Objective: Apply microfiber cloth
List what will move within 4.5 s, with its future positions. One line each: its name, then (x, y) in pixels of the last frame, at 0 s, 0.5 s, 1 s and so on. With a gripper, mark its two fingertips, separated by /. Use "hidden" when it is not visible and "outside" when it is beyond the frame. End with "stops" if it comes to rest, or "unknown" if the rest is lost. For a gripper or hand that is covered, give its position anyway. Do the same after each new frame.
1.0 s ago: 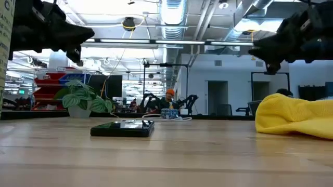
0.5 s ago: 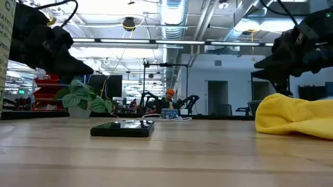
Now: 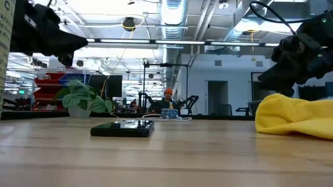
right gripper: (258, 78)/(258, 86) (258, 78)/(258, 86) (266, 60)/(262, 68) (279, 34)/(268, 41) stops

